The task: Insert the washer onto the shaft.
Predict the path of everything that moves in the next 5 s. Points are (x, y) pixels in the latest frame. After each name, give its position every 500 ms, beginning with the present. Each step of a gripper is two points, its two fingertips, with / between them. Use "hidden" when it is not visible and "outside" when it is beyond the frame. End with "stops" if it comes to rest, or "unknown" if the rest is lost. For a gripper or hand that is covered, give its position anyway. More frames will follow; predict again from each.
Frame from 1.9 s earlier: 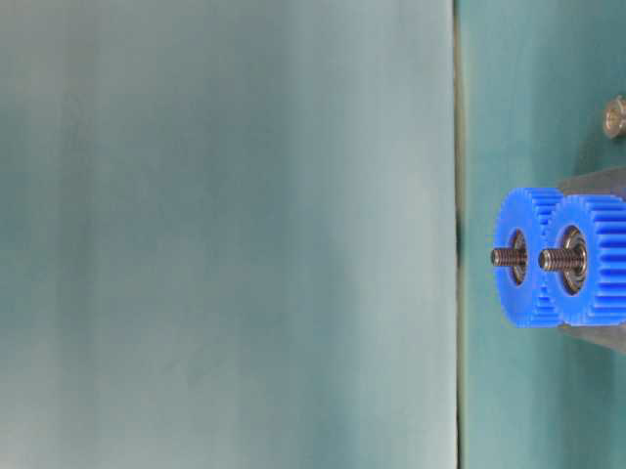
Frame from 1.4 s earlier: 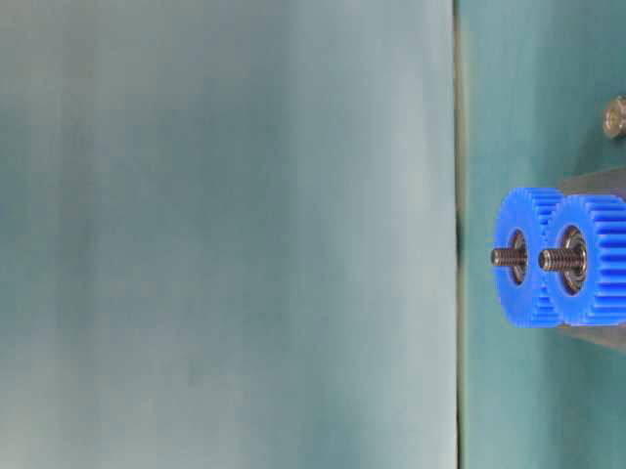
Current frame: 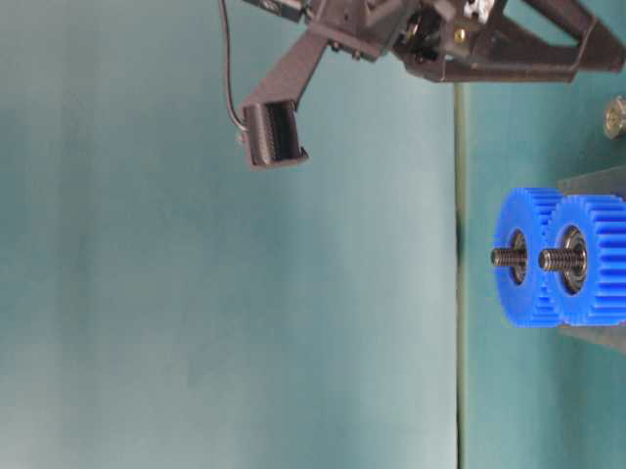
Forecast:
metal nut-like washer: (616, 117) (616, 117) (616, 117) (604, 121) (585, 126) (565, 132) (480, 203) (473, 250) (490, 255) stops
black gripper: (624, 59)/(611, 59) (615, 103)/(608, 103) (624, 117)/(624, 116) (615, 119)/(613, 118) (596, 125)/(592, 124) (578, 130)/(571, 129) (493, 202)/(488, 200) (487, 249)/(482, 247) (505, 256)/(501, 254) stops

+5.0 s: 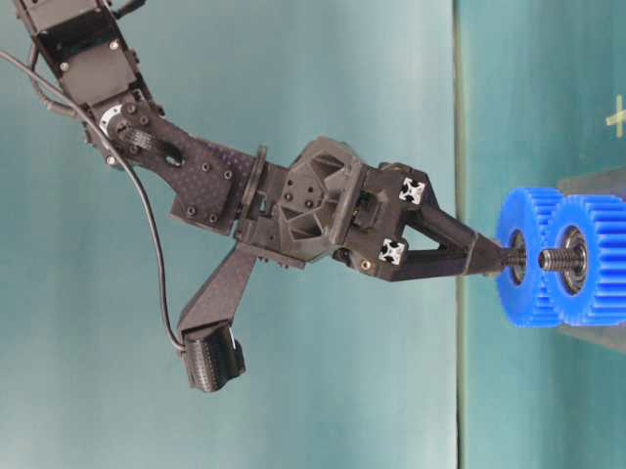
metal nut-like washer: (493, 258) (505, 257) (517, 257) (517, 257) (517, 257) (517, 257) (517, 257) (517, 257) (517, 257) (517, 257) hidden
metal nut-like washer: hidden hidden hidden hidden hidden hidden hidden hidden hidden (498, 227) (520, 264)
black gripper: (507, 260)/(502, 257) (501, 258)/(494, 255) (496, 256)/(488, 252) (576, 153)/(570, 152) (624, 97)/(624, 97) (624, 101)/(624, 101) (624, 98)/(624, 98) (624, 81)/(624, 81) (568, 134)/(565, 133) (516, 223)/(509, 220) (537, 262)/(532, 259)

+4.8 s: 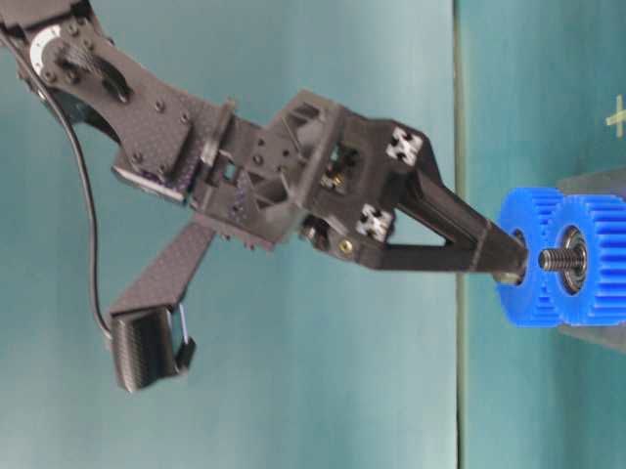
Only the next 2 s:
metal nut-like washer: (510, 264) (529, 263) (542, 261) (556, 261) (571, 260)
black gripper: (527, 260)/(521, 257) (548, 261)/(542, 258) (563, 259)/(556, 257) (568, 258)/(557, 255) (568, 255)/(550, 252)

